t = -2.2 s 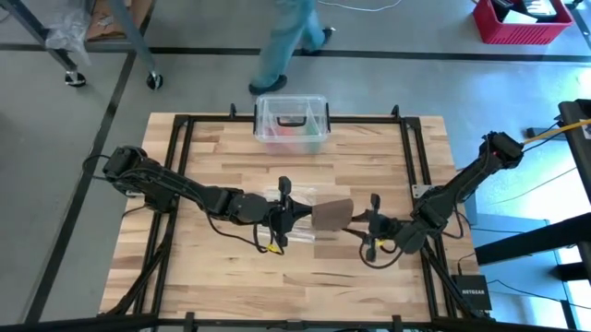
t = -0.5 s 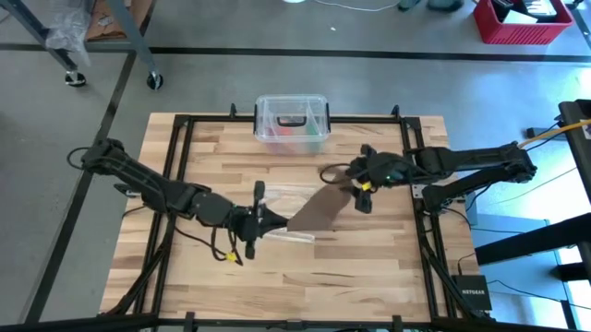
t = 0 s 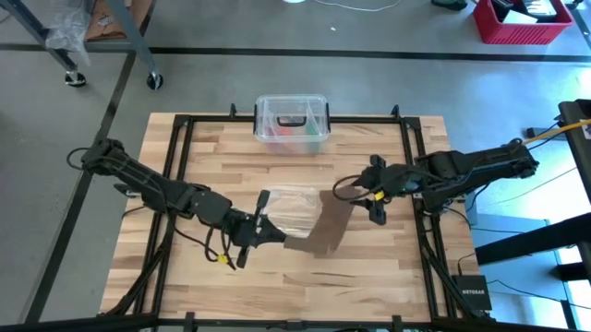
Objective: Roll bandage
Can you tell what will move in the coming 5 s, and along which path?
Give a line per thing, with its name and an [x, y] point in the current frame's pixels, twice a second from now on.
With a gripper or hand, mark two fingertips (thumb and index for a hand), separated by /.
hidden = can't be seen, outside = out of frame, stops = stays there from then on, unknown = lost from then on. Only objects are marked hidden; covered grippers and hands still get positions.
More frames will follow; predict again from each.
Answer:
brown elastic bandage: [327, 224] [319, 211] [319, 212] [319, 212] [317, 212] [317, 212] [318, 212] [321, 209] [323, 205] [323, 207] [325, 212]
robot's left gripper: [289, 238]/[289, 238] [291, 209]/[291, 209] [293, 208]/[293, 208] [293, 206]/[293, 206] [293, 207]/[293, 207] [293, 207]/[293, 207] [293, 207]/[293, 207] [292, 191]/[292, 191] [290, 189]/[290, 189] [288, 164]/[288, 164] [295, 172]/[295, 172]
robot's right gripper: [350, 203]/[351, 187] [364, 210]/[364, 192] [347, 227]/[346, 208] [334, 217]/[337, 200] [320, 223]/[321, 207] [320, 229]/[319, 213] [321, 223]/[321, 223] [327, 241]/[327, 240] [328, 259]/[328, 259] [330, 271]/[330, 271] [326, 268]/[326, 268]

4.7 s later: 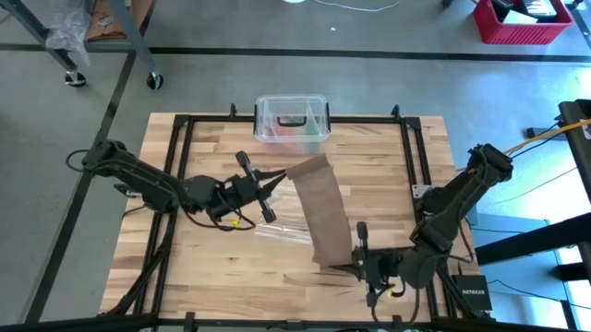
brown elastic bandage: [323, 209] [326, 214] [327, 210] [321, 200] [319, 196] [319, 203] [320, 208] [322, 218] stops
human hand on the right: outside outside outside [388, 14]/[393, 20] [268, 52]/[273, 63] [128, 66]/[126, 78] [34, 182]/[33, 196] [50, 267]/[37, 278] outside outside outside
robot's left gripper: [290, 171]/[290, 171] [299, 174]/[299, 174] [305, 187]/[305, 187] [307, 203]/[307, 203] stops
robot's right gripper: [328, 264]/[328, 264] [326, 271]/[326, 271] [320, 226]/[320, 226] [310, 164]/[310, 164] [302, 161]/[303, 151] [311, 186]/[313, 168] [332, 203]/[332, 184] [354, 221]/[354, 200] [342, 226]/[347, 209] [324, 232]/[325, 222] [325, 232]/[325, 231]

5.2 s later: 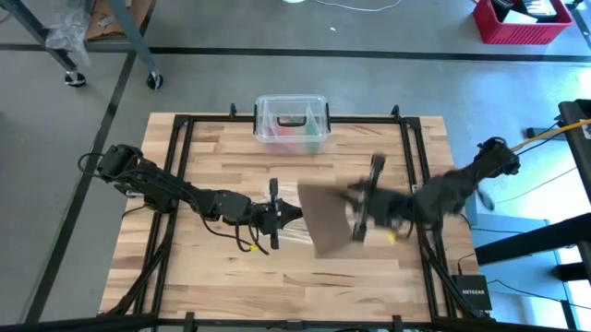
brown elastic bandage: [325, 216] [330, 196] [327, 207] [313, 220] [313, 221] [315, 219] [317, 219] [318, 221] [318, 224] stops
robot's left gripper: [307, 212]/[307, 212] [308, 224]/[308, 224] [302, 239]/[302, 239] [291, 218]/[291, 218] [302, 217]/[302, 217] [299, 204]/[299, 204] [296, 212]/[296, 212] [294, 218]/[294, 218] stops
robot's right gripper: [325, 185]/[326, 184] [329, 139]/[332, 132] [344, 176]/[348, 161] [354, 192]/[359, 174] [344, 228]/[344, 211] [338, 224]/[340, 209] [329, 220]/[330, 205] [335, 227]/[334, 211] [321, 234]/[321, 218] [316, 231]/[316, 228] [316, 230]/[316, 229]

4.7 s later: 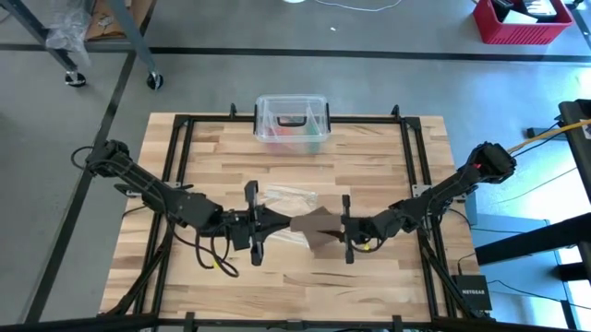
brown elastic bandage: [317, 227] [317, 227] [319, 228] [323, 229] [326, 230] [322, 214] [319, 202] [322, 214] [317, 209] [313, 204] [312, 199]
robot's left gripper: [294, 221]/[294, 221] [294, 220]/[294, 220] [290, 213]/[290, 213] [299, 196]/[299, 196] [297, 210]/[297, 210] [292, 178]/[292, 178] [287, 162]/[287, 162] [290, 179]/[290, 179] [300, 198]/[300, 198] [303, 207]/[303, 207] [303, 207]/[303, 207]
robot's right gripper: [316, 230]/[316, 228] [316, 230]/[316, 229] [317, 238]/[317, 238] [325, 260]/[325, 259] [323, 253]/[323, 252] [320, 255]/[320, 254] [323, 261]/[323, 260] [327, 265]/[327, 264] [312, 210]/[312, 210] [299, 169]/[300, 167] [298, 172]/[304, 156]

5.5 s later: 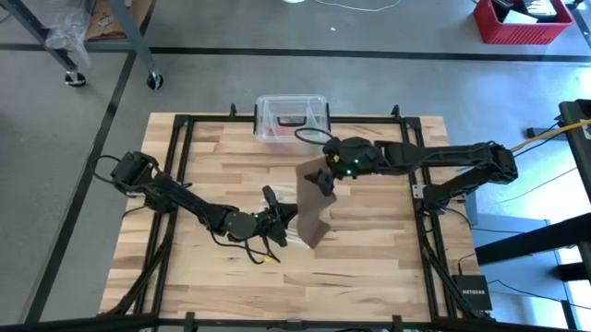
brown elastic bandage: [313, 201] [314, 212] [314, 217] [315, 217] [314, 218] [319, 231] [318, 185] [324, 195] [329, 219] [322, 227] [316, 237]
robot's left gripper: [303, 207]/[303, 207] [303, 207]/[303, 207] [303, 206]/[303, 206] [303, 206]/[303, 206] [303, 206]/[303, 206] [303, 207]/[303, 207] [304, 211]/[304, 211] [307, 237]/[307, 237] [293, 250]/[293, 250] [295, 236]/[295, 236] [291, 227]/[291, 227]
robot's right gripper: [305, 178]/[313, 165] [323, 179]/[332, 164] [338, 219]/[345, 200] [322, 223]/[326, 206] [315, 224]/[316, 216] [318, 242]/[318, 241] [320, 157]/[320, 156] [323, 157]/[327, 146] [347, 191]/[350, 173] [347, 201]/[350, 184] [348, 222]/[347, 205]

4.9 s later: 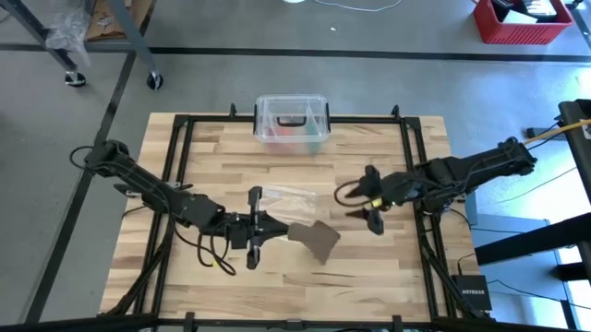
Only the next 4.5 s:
brown elastic bandage: [316, 240] [314, 220] [314, 222] [315, 223] [312, 229] [309, 235] [300, 228] [307, 212] [309, 212] [311, 221]
robot's left gripper: [292, 230]/[292, 230] [282, 212]/[282, 212] [285, 214]/[285, 214] [285, 213]/[285, 213] [288, 212]/[288, 212] [288, 218]/[288, 218] [268, 220]/[268, 220] [269, 178]/[269, 178] [278, 173]/[278, 173] [285, 187]/[285, 187]
robot's right gripper: [346, 216]/[346, 199] [340, 243]/[339, 225] [332, 254]/[332, 237] [329, 240]/[332, 222] [321, 236]/[325, 218] [318, 227]/[318, 223] [319, 229]/[319, 229] [327, 252]/[327, 251] [316, 269]/[316, 269] [310, 245]/[310, 244]

